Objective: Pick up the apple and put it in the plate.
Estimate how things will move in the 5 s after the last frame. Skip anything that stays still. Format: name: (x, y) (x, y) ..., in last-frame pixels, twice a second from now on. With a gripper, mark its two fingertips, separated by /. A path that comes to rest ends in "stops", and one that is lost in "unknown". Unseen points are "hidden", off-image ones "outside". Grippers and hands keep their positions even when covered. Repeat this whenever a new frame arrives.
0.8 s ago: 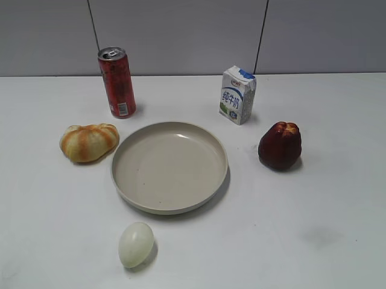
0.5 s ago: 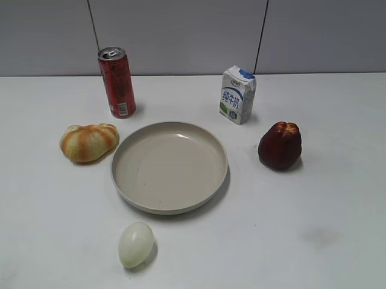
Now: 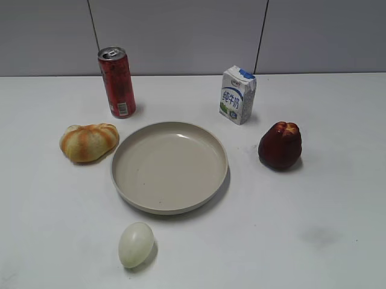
dark red apple: (280, 146) (280, 146) (280, 146) (280, 145) (266, 122) (173, 126) (155, 156) (147, 173) stops
robot's right gripper: outside outside (283, 120)/(316, 110) (272, 140)/(300, 132) (256, 114)/(283, 109) (162, 117)/(189, 103) (133, 172)/(159, 151) (165, 110)/(196, 91) (338, 85)/(384, 77) outside/(280, 80) outside

